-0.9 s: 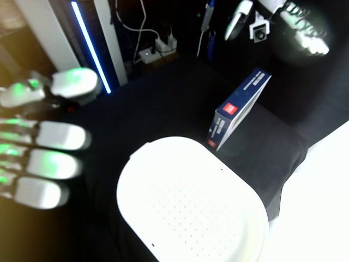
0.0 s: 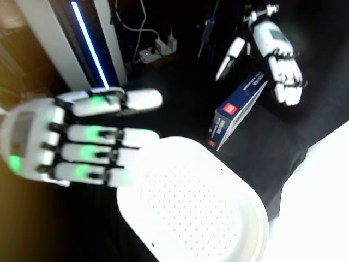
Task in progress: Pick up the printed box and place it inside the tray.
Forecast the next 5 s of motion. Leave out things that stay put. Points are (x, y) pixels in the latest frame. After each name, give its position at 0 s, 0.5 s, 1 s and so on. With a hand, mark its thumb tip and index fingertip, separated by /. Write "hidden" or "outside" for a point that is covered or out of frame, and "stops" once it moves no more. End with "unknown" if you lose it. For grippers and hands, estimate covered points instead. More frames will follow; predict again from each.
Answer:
printed calculator box: (238, 109) (241, 105) (245, 101) (248, 97) (222, 88) (203, 83) (195, 87) (189, 93) (186, 100) (184, 107) (180, 123)
left robot hand: (122, 94)/(161, 98) (125, 94)/(166, 100) (128, 94)/(170, 101) (131, 93)/(174, 102) (149, 85)/(210, 93) (162, 79)/(236, 89) (164, 82)/(237, 99) (164, 89)/(227, 109) (162, 94)/(214, 115) (160, 99)/(201, 122) (157, 109)/(192, 133)
right robot hand: (218, 79)/(281, 102) (226, 77)/(274, 100) (234, 76)/(267, 99) (243, 74)/(260, 98) (228, 62)/(241, 90) (217, 55)/(226, 85) (212, 56)/(218, 90) (208, 54)/(227, 91) (203, 45)/(259, 85) (198, 36)/(291, 78) (196, 30)/(302, 70)

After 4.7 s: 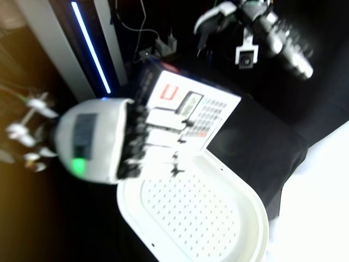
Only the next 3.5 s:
printed calculator box: (183, 110) (179, 131) (177, 147) (172, 168) (173, 191) (203, 190) (210, 198) (207, 203)
left robot hand: (159, 101)/(195, 124) (156, 115)/(190, 139) (159, 123)/(196, 144) (163, 140)/(205, 158) (159, 165)/(209, 182) (168, 160)/(239, 166) (172, 153)/(249, 153) (173, 134)/(248, 126)
right robot hand: (196, 32)/(304, 75) (195, 29)/(301, 66) (197, 28)/(297, 61) (199, 31)/(292, 66) (200, 36)/(288, 71) (199, 38)/(286, 73) (199, 39)/(286, 73) (199, 36)/(290, 70)

